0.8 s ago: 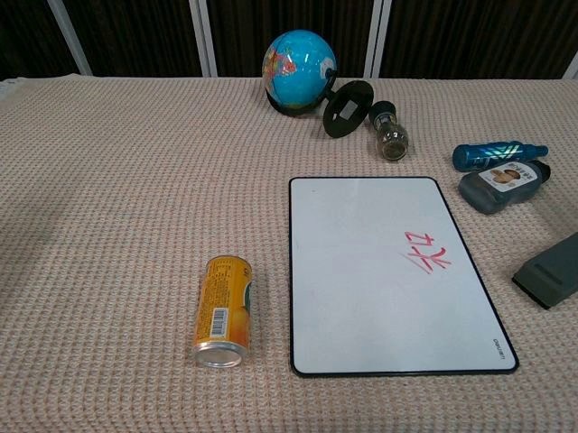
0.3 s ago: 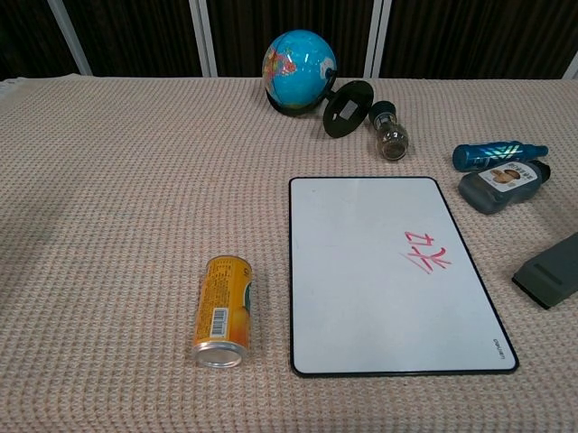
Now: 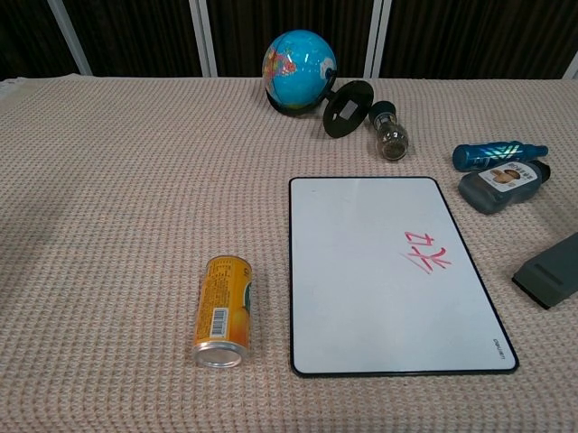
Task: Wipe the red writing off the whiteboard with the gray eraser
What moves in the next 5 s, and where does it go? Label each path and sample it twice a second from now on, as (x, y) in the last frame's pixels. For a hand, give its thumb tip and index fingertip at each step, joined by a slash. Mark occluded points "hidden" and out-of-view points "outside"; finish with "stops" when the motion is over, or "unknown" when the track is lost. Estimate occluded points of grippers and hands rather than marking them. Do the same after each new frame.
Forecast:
gray eraser: (561, 269) (561, 269) (561, 269) (561, 269) (561, 269) (561, 269) (561, 269) (561, 269) (558, 262) (543, 244) (493, 219)
right robot hand: outside outside outside (576, 253)/(526, 204) (576, 275)/(521, 226) (576, 278)/(529, 227) (576, 282)/(536, 238) (576, 286)/(538, 246) (576, 280)/(538, 246) (563, 259)/(525, 229) (508, 230)/(473, 204)

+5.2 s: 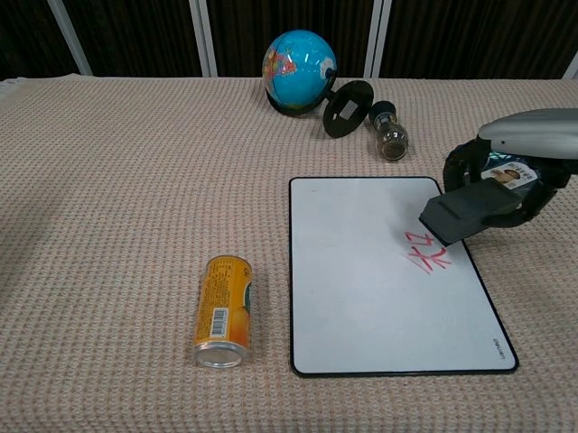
gray eraser: (470, 211) (409, 223) (389, 221) (399, 231) (425, 258) (428, 263) (422, 236) (427, 236) (447, 235) (509, 224) (563, 224)
right robot hand: (483, 221)/(449, 195) (420, 234)/(390, 207) (399, 231)/(371, 206) (408, 242)/(379, 215) (437, 271)/(402, 242) (440, 275)/(406, 246) (431, 248)/(401, 221) (435, 248)/(406, 219) (457, 249)/(424, 217) (523, 237)/(488, 206) (575, 236)/(545, 206)

